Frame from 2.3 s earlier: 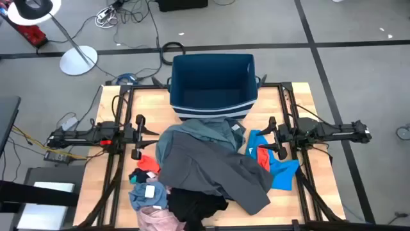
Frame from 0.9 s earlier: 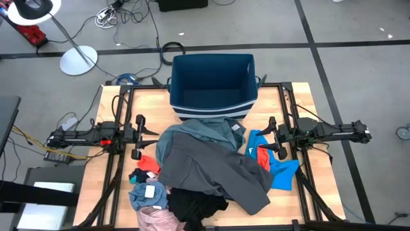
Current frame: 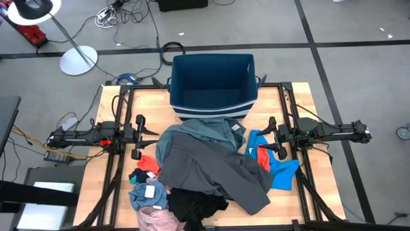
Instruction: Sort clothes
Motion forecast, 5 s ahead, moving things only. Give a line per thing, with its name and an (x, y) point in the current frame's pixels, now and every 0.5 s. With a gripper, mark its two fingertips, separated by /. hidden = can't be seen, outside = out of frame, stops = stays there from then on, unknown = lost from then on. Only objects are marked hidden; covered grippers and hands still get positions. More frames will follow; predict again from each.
robot's left gripper: (159, 135)/(159, 141) (158, 134)/(156, 139) (156, 128)/(155, 133) (162, 125)/(162, 129) (173, 137)/(175, 139) (169, 141)/(173, 144) (168, 140)/(172, 144) (176, 144)/(180, 147) (180, 145)/(183, 147) (191, 151)/(192, 151) (193, 152)/(194, 152)

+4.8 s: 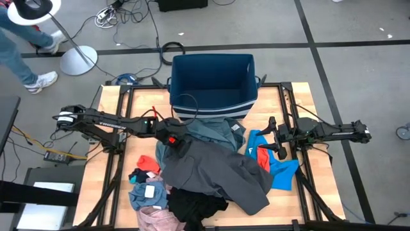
dark gray garment: (216, 172) (216, 172) (216, 172) (216, 172) (216, 172) (217, 172) (218, 152) (214, 116) (208, 75) (212, 60) (206, 75)
robot's left gripper: (192, 153)/(192, 153) (188, 150)/(191, 152) (181, 145)/(183, 147) (188, 144)/(190, 146) (188, 154)/(191, 156) (199, 155)/(199, 156) (200, 128)/(200, 128) (193, 66)/(193, 66) (187, 11)/(187, 11) (191, 9)/(191, 9) (197, 46)/(197, 46)

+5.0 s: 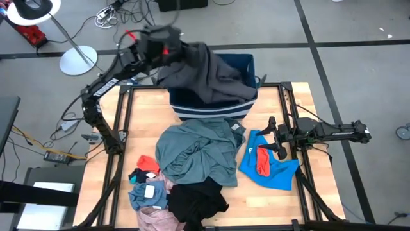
dark gray garment: (206, 75) (206, 85) (205, 92) stops
robot's left gripper: (197, 46)/(197, 46) (216, 68)/(217, 68) (216, 80)/(219, 83) (206, 78)/(208, 82) (196, 113)/(198, 117) (201, 141)/(203, 145) (203, 138)/(205, 142) (200, 152)/(201, 155) (176, 149)/(177, 152) (171, 145)/(172, 148) (171, 145)/(172, 148)
robot's right gripper: (258, 146)/(255, 135) (258, 146)/(255, 135) (258, 146)/(255, 135) (258, 146)/(255, 135) (258, 146)/(255, 135) (259, 137)/(256, 129) (254, 139)/(252, 133) (251, 147)/(251, 143) (258, 153)/(260, 152) (263, 150)/(267, 149) (261, 155)/(270, 153)

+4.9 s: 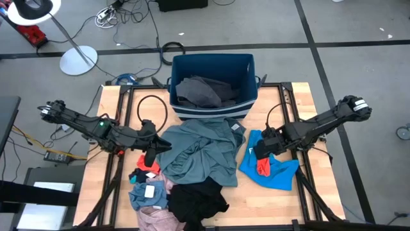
red sock: (263, 160) (263, 161) (268, 156) (259, 127) (240, 94) (231, 73) (227, 83) (223, 94) stops
robot's left gripper: (171, 145)/(172, 148) (172, 141)/(172, 145) (172, 139)/(172, 143) (168, 138)/(169, 142) (161, 144)/(160, 148) (162, 144)/(161, 148) (163, 144)/(162, 148) (163, 144)/(162, 148) (163, 144)/(162, 148) (164, 142)/(163, 147) (172, 144)/(171, 149)
robot's right gripper: (263, 155)/(272, 152) (264, 157)/(268, 156) (271, 150)/(271, 150) (267, 123)/(267, 123) (242, 80)/(242, 80) (233, 62)/(236, 61) (245, 64)/(254, 61) (256, 97)/(265, 92) (268, 135)/(278, 130) (261, 147)/(271, 143) (258, 151)/(267, 149)

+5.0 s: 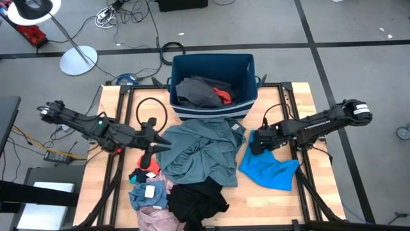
bright blue garment: (267, 164) (266, 167) (266, 151) (252, 124) (238, 97) (226, 75) (229, 64) (230, 86) (229, 91) stops
robot's left gripper: (172, 144)/(171, 149) (173, 142)/(172, 147) (173, 143)/(172, 147) (173, 143)/(172, 147) (173, 143)/(172, 147) (174, 141)/(174, 146) (175, 132)/(175, 137) (173, 129)/(174, 133) (173, 132)/(174, 136) (171, 141)/(172, 145) (156, 166)/(157, 170)
robot's right gripper: (258, 151)/(267, 149) (258, 154)/(259, 154) (263, 136)/(264, 136) (264, 99)/(264, 99) (230, 60)/(230, 59) (224, 58)/(225, 57) (229, 53)/(231, 52) (232, 69)/(236, 68) (227, 84)/(234, 81) (231, 100)/(238, 95) (229, 123)/(237, 117)

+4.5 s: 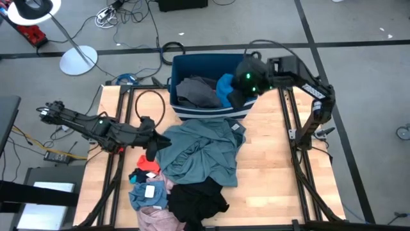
gray-blue garment with white tag: (147, 195) (147, 195) (147, 195) (148, 195) (151, 192) (154, 190) (167, 169) (182, 134) (191, 97) (208, 80) (222, 98)
robot's left gripper: (171, 141)/(172, 145) (156, 166)/(157, 170) (148, 179)/(150, 183) (151, 184)/(152, 189) (156, 187)/(157, 190) (165, 189)/(165, 189) (169, 167)/(169, 167) (182, 126)/(182, 126) (192, 79)/(192, 79) (208, 67)/(208, 67) (216, 63)/(219, 65)
robot's right gripper: (231, 100)/(238, 95) (229, 123)/(237, 117) (235, 148)/(243, 142) (244, 168)/(252, 162) (246, 171)/(253, 165) (244, 179)/(248, 173) (253, 172)/(256, 167) (251, 176)/(254, 172) (253, 177)/(255, 172) (250, 171)/(253, 167) (246, 164)/(250, 161)

